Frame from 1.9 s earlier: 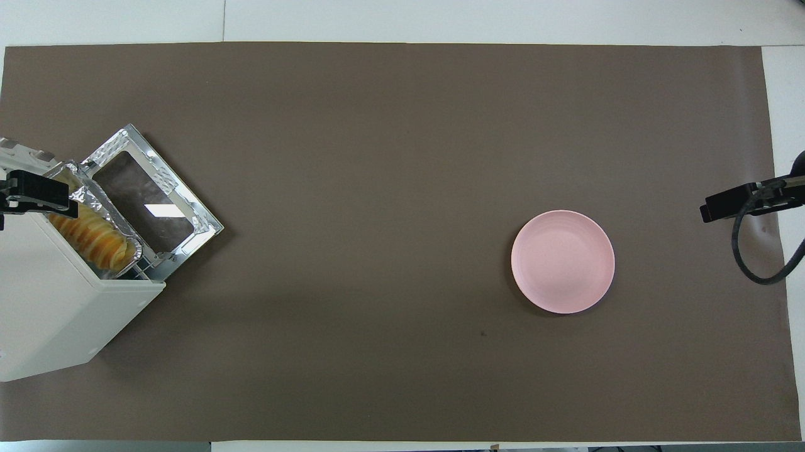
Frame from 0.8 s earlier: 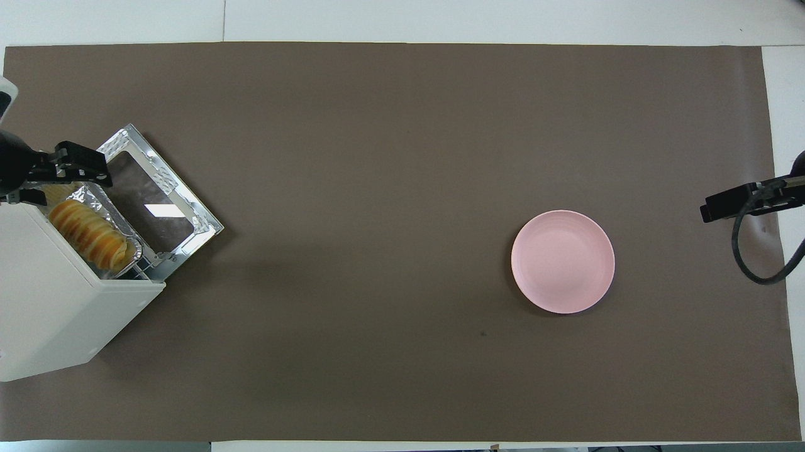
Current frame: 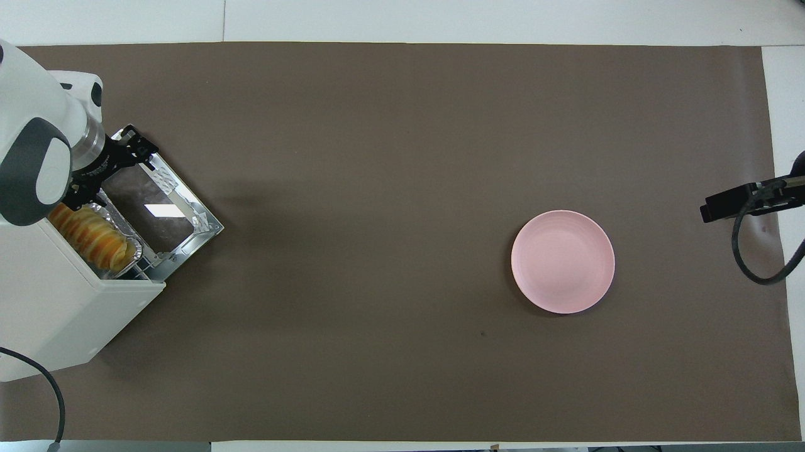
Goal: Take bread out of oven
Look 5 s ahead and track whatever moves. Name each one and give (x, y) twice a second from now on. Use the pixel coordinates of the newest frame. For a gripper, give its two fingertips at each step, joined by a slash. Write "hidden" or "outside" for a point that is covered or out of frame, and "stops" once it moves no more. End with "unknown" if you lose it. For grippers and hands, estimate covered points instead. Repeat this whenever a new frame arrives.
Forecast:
foil tray: (92, 222) (92, 222) (92, 222) (96, 218) (101, 206) (152, 177) (270, 155) (383, 161) (409, 173) stops
golden bread loaf: (92, 234) (92, 234) (93, 233) (98, 228) (100, 212) (157, 173) (279, 152) (387, 163) (415, 177) stops
robot's left gripper: (144, 166)/(99, 199) (149, 189)/(103, 220) (150, 201)/(108, 227) (137, 217)/(123, 223) (128, 211)/(128, 211) (190, 173)/(189, 174) (305, 156)/(304, 157) (420, 187)/(419, 187) (439, 195)/(438, 195) stops

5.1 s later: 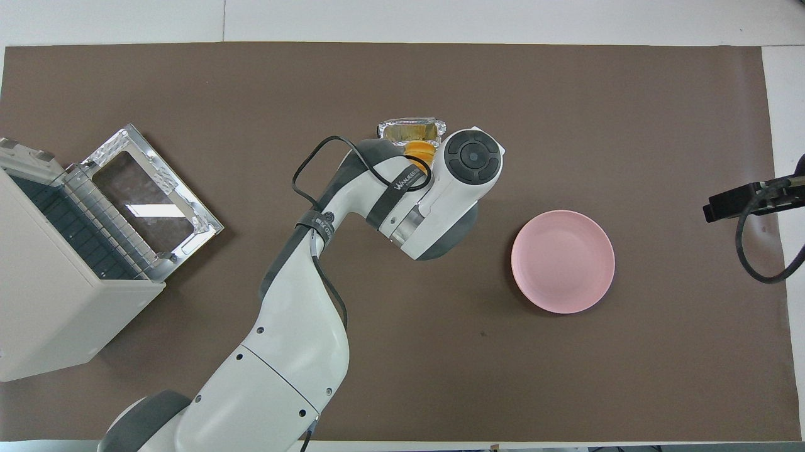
foil tray: (411, 177) (411, 177) (411, 177) (411, 177) (411, 177) (411, 177) (411, 177) (411, 177) (410, 177) (424, 164) (466, 140)
golden bread loaf: (416, 180) (416, 180) (416, 180) (416, 180) (416, 180) (416, 180) (416, 180) (416, 180) (415, 179) (427, 166) (469, 141)
robot's left gripper: (443, 196)/(437, 197) (454, 171)/(411, 179) (335, 125)/(277, 141) (93, 149)/(28, 165) (34, 197)/outside (43, 204)/outside (56, 204)/outside (83, 216)/(12, 223) (86, 216)/(15, 219) (87, 217)/(15, 218) (79, 217)/(7, 220)
robot's right gripper: (777, 202)/(711, 213) (777, 202)/(710, 213) (733, 200)/(665, 209) (617, 190)/(555, 194) (522, 187)/(466, 186) (475, 178)/(428, 173) (473, 167)/(428, 162) (471, 168)/(428, 162) (454, 164)/(437, 161) (442, 157)/(442, 156) (492, 129)/(491, 129)

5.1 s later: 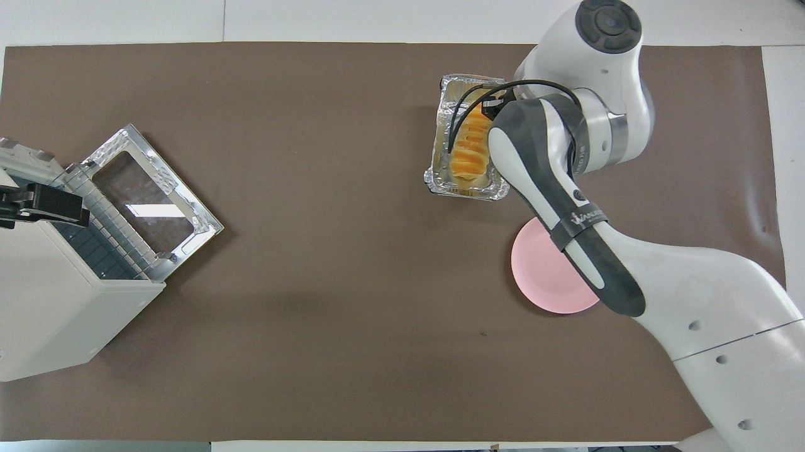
foil tray: (472, 137) (532, 132) (548, 132) stops
golden bread loaf: (474, 138) (532, 136) (547, 134) (546, 133) (546, 133) (546, 133) (546, 133) (549, 133) (562, 136) (576, 165) (583, 218)
robot's right gripper: (505, 122)/(504, 122) (560, 112)/(559, 112) (569, 111)/(568, 111) (584, 106)/(560, 109) (578, 100)/(538, 109) (561, 103)/(525, 111) (554, 108)/(530, 113) (547, 111)/(542, 112) (563, 117)/(560, 118) (585, 132)/(582, 133) (592, 196)/(588, 197)

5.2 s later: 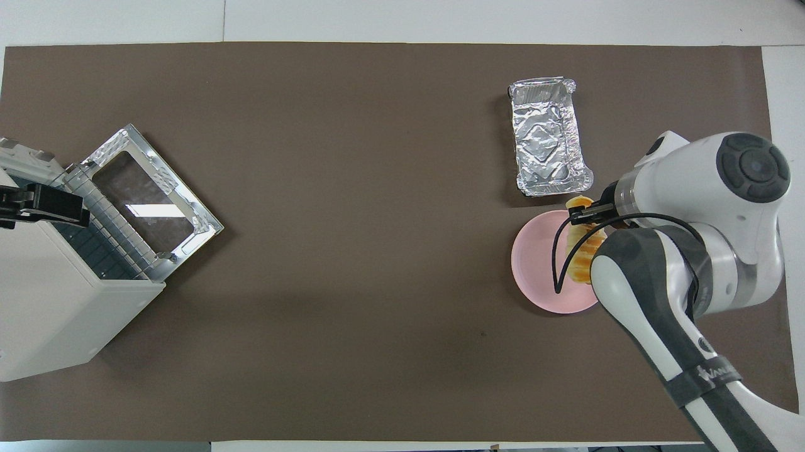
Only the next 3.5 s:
golden bread loaf: (586, 240) (567, 256) (553, 265) stops
robot's right gripper: (586, 217)/(583, 218) (566, 236)/(563, 236) (560, 243)/(553, 244) (597, 233)/(554, 238) (671, 204)/(615, 214) (734, 202)/(668, 213) (770, 200)/(703, 216) (768, 198)/(701, 213)

